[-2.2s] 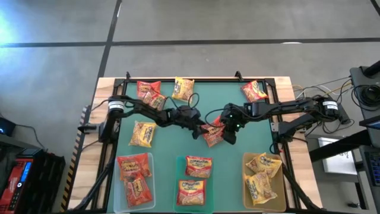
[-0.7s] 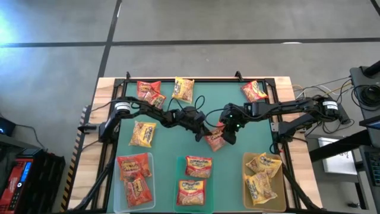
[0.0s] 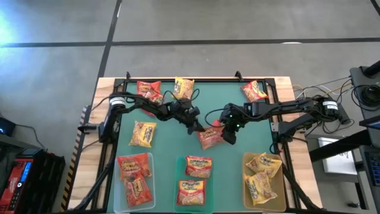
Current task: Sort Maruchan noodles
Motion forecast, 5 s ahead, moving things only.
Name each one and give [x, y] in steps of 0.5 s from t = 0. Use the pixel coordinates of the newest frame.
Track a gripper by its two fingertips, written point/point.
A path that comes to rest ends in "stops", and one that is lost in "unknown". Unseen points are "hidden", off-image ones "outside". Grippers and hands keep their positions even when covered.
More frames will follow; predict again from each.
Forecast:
red-orange noodle packet: [211, 136] [197, 131] [188, 137] [189, 137] [190, 137] [190, 137] [189, 137] [190, 137] [190, 138] [193, 140] [196, 142]
robot's left gripper: [205, 130]/[205, 130] [192, 127]/[192, 127] [180, 135]/[180, 135] [182, 133]/[182, 133] [185, 129]/[185, 129] [187, 127]/[187, 127] [166, 137]/[167, 140] [178, 139]/[179, 141] [182, 132]/[184, 134] [190, 141]/[192, 143] [193, 142]/[193, 143]
robot's right gripper: [221, 136]/[222, 132] [221, 136]/[222, 132] [221, 136]/[222, 132] [221, 136]/[222, 132] [216, 134]/[217, 130] [212, 132]/[213, 129] [210, 131]/[212, 127] [207, 134]/[208, 132] [203, 136]/[204, 133] stops

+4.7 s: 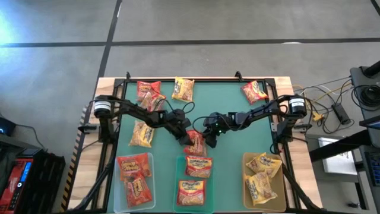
red-orange noodle packet: [195, 142] [197, 142] [194, 137] [191, 135] [190, 135] [190, 135] [186, 134] stops
robot's left gripper: [192, 143]/[193, 145] [193, 141]/[193, 141] [194, 135]/[194, 135] [191, 131]/[191, 132] [191, 132]/[191, 132] [191, 132]/[191, 133] [184, 127]/[187, 133] [177, 124]/[182, 130] [179, 128]/[184, 132] [182, 129]/[186, 131] [186, 131]/[190, 134]
robot's right gripper: [202, 136]/[203, 133] [205, 137]/[206, 134] [213, 137]/[214, 133] [208, 136]/[209, 133] [202, 141]/[203, 138] [197, 140]/[198, 137] [197, 138]/[197, 135] [197, 138]/[197, 135] [196, 137]/[197, 133] [193, 134]/[194, 131] [196, 139]/[196, 136]

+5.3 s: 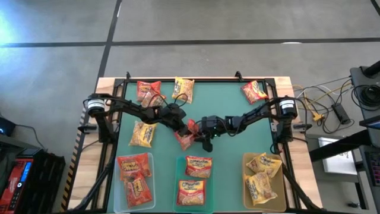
red-orange noodle packet: [187, 134] [184, 133] [182, 132] [168, 150] [142, 176] [136, 183] [135, 188] stops
robot's left gripper: [189, 131]/[192, 134] [188, 135]/[189, 136] [186, 129]/[187, 129] [172, 141]/[172, 142] [141, 177]/[140, 178] [136, 177]/[137, 180] [129, 171]/[131, 175] [138, 143]/[140, 147] [138, 129]/[141, 132] [134, 131]/[137, 133] [141, 134]/[145, 137]
robot's right gripper: [194, 140]/[194, 136] [198, 138]/[198, 134] [204, 135]/[205, 131] stops

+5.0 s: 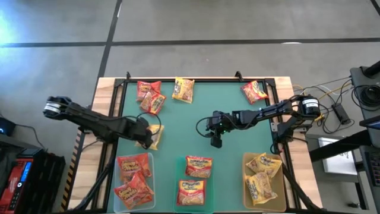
yellow noodle packet: [150, 136] [176, 138] [177, 135] [183, 129] [188, 124] stops
robot's left gripper: [141, 134]/[145, 137] [167, 135]/[169, 138] [169, 141]/[171, 144] [171, 138]/[173, 142] [178, 131]/[180, 135] stops
robot's right gripper: [205, 135]/[206, 131] [205, 135]/[206, 131] [205, 135]/[206, 131] [205, 134]/[205, 131] [205, 134]/[205, 130] [205, 134]/[205, 130] [205, 134]/[205, 130] [202, 134]/[203, 130] [201, 133]/[202, 130] [203, 119]/[205, 116] [203, 116]/[205, 114]

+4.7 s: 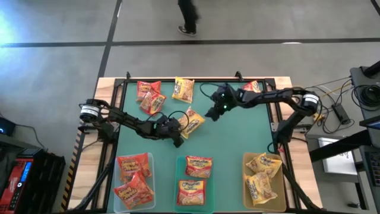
yellow noodle packet: [190, 122] [190, 122] [190, 122] [191, 122] [194, 123] [199, 123] [203, 123] [220, 136] [245, 157] [264, 173] [261, 171]
robot's left gripper: [178, 129]/[181, 132] [178, 129]/[181, 132] [179, 129]/[181, 132] [180, 128]/[182, 131] [183, 128]/[185, 131] [184, 128]/[187, 132] [181, 128]/[183, 132] [179, 123]/[181, 127] stops
robot's right gripper: [205, 116]/[207, 114] [202, 113]/[206, 111] [196, 117]/[200, 115] [192, 121]/[195, 120] [192, 122]/[194, 121] [193, 123]/[194, 121] [201, 123]/[202, 122] [224, 142]/[224, 140] [256, 169]/[257, 166] [267, 173]/[269, 169] [272, 177]/[276, 173]

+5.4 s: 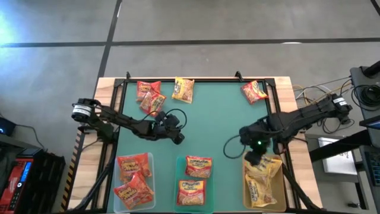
red and cream noodle packet: [153, 103] [153, 103] [152, 103] [151, 103] [150, 104] [150, 105] [162, 113] [181, 125] [182, 125] [184, 125] [191, 118]
robot's left gripper: [179, 122]/[182, 125] [182, 115]/[185, 118] [171, 106]/[174, 109] [153, 95]/[156, 97] [147, 95]/[150, 97] [141, 97]/[144, 98] [152, 106]/[154, 108] [177, 113]/[179, 115] [172, 132]/[174, 134] [172, 132]/[174, 134] [183, 126]/[185, 128]
robot's right gripper: [254, 167]/[256, 163] [231, 128]/[234, 124] [230, 109]/[234, 105] [225, 107]/[229, 102] [227, 109]/[231, 105] [228, 111]/[231, 107] [228, 112]/[232, 107] [228, 112]/[231, 108] [218, 119]/[220, 114] [217, 123]/[220, 118] [217, 122]/[220, 117]

